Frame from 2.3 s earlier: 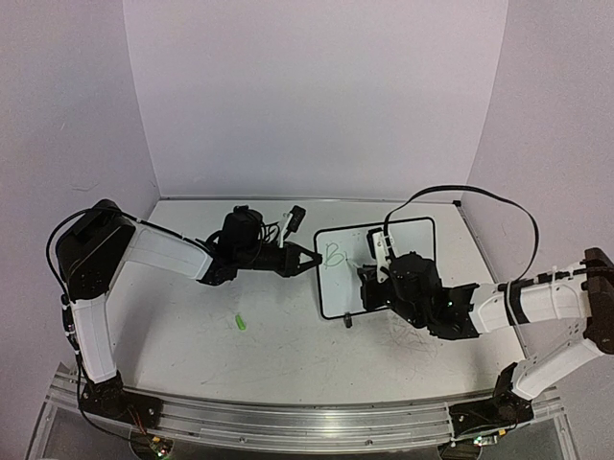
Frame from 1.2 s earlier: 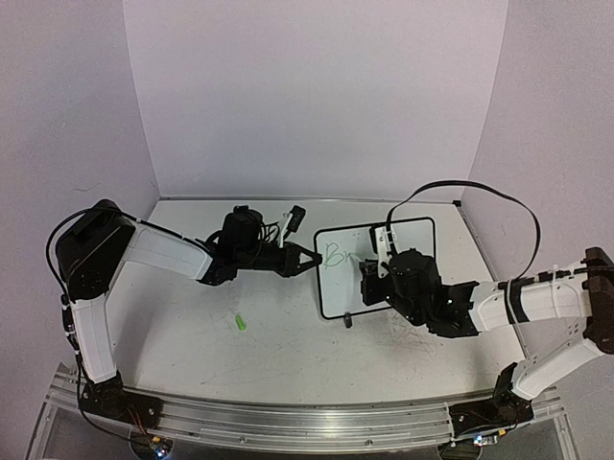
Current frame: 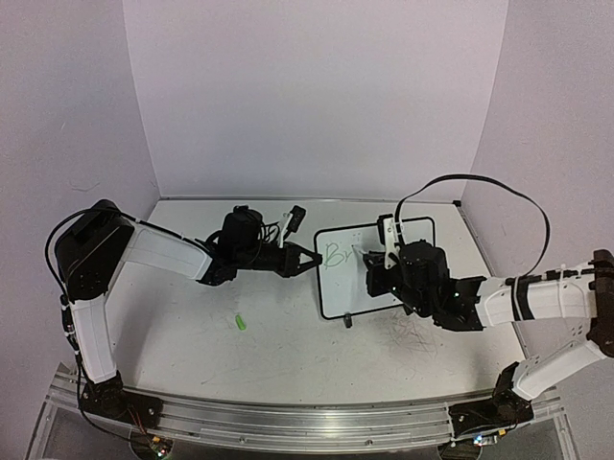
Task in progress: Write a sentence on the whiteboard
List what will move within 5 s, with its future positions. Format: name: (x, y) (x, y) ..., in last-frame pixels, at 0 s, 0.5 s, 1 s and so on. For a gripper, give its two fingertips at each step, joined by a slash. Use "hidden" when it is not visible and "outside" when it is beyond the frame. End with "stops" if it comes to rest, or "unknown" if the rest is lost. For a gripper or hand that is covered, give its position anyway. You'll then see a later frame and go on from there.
white marker with green tip: (367, 257) (368, 257) (369, 257) (369, 258) (368, 260) (368, 269) (372, 267) stops
robot's right gripper: (367, 256)/(368, 256) (369, 256)/(370, 256) (369, 255)/(371, 254) (368, 259)/(369, 259) (368, 262)/(370, 262) (367, 271)/(369, 271) (373, 261)/(375, 261) (376, 263)/(378, 263) (375, 262)/(377, 262) (372, 263)/(373, 263) (371, 269)/(372, 269)

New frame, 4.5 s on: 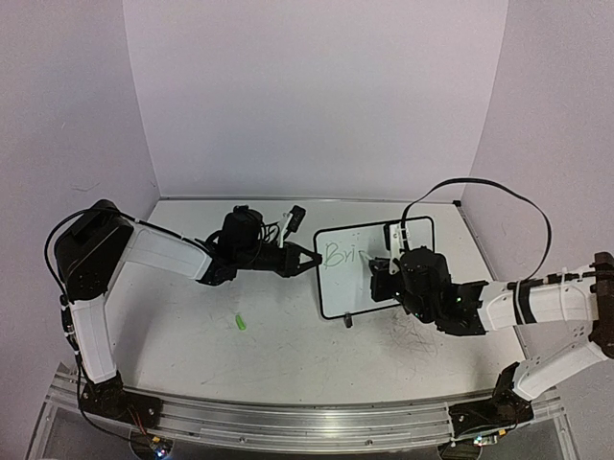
white marker with green tip: (373, 262) (374, 263) (375, 265) (376, 263) (377, 263) (377, 270) (373, 276) (381, 265) (393, 251) (388, 257) (387, 258)
robot's right gripper: (373, 263)/(374, 262) (371, 269)/(372, 269) (374, 269)/(376, 269) (376, 261)/(378, 261) (376, 262)/(377, 262) (376, 270)/(378, 270) (374, 279)/(376, 278) (365, 273)/(366, 273) (391, 254)/(393, 254) (388, 258)/(389, 258) (386, 262)/(387, 261)

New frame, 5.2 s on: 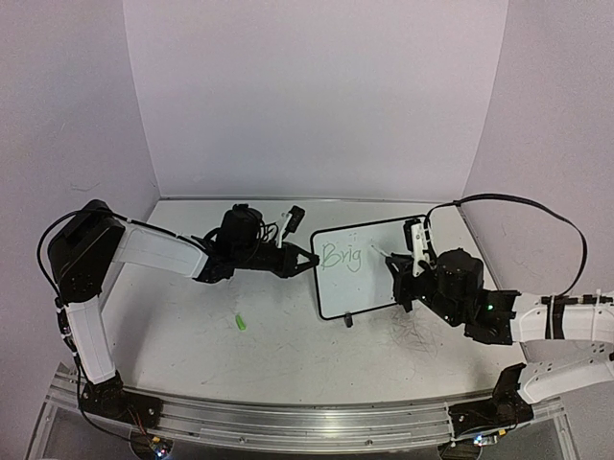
robot's right gripper: (389, 259)/(390, 258) (389, 248)/(390, 247) (392, 256)/(393, 255) (396, 252)/(398, 252) (394, 254)/(396, 254) (391, 259)/(393, 258) (392, 262)/(394, 262) (381, 261)/(383, 260) (377, 256)/(379, 255) stops

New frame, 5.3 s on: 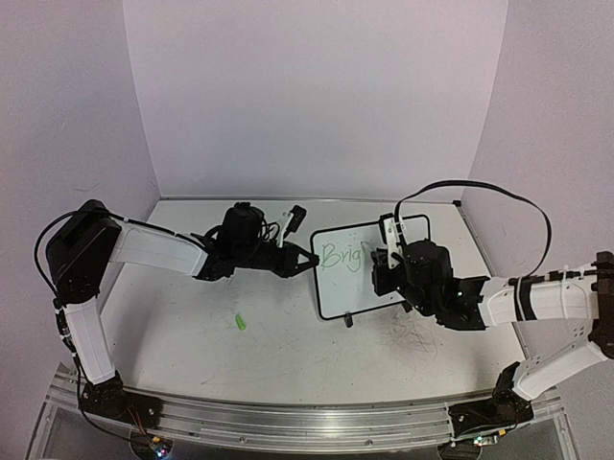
white marker with green tip: (376, 253) (376, 254) (377, 261) (378, 265) (378, 261) (379, 258) (381, 260) (385, 261) (391, 248) (386, 245) (386, 246)
robot's right gripper: (375, 253)/(376, 253) (374, 255)/(376, 254) (376, 263)/(378, 263) (377, 267)/(379, 266) (377, 262)/(379, 262) (380, 258)/(382, 257) (381, 261)/(383, 260) (382, 264)/(384, 264) (390, 248)/(391, 248) (384, 245)/(386, 245) (384, 248)/(386, 247)

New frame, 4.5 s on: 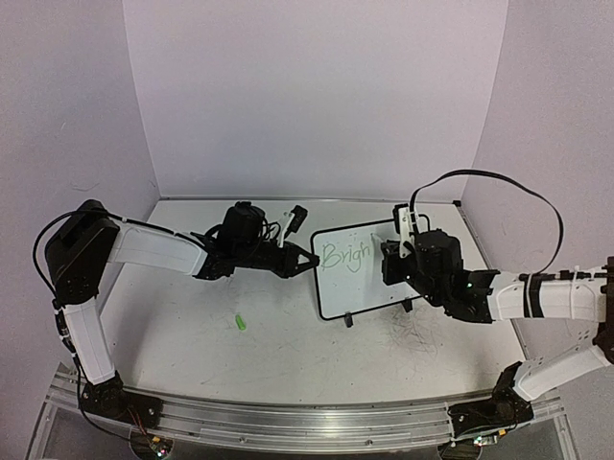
white marker with green tip: (386, 244) (386, 246) (386, 254) (387, 262) (391, 254) (387, 257) (388, 254) (395, 252) (394, 258) stops
robot's right gripper: (384, 245)/(386, 245) (384, 248)/(386, 247) (385, 256)/(387, 256) (386, 264)/(388, 264) (393, 257)/(395, 257) (385, 257)/(387, 257) (386, 255)/(388, 255) (399, 249)/(401, 249) (391, 260)/(393, 259) (395, 261)/(396, 261) (396, 258)/(398, 257)

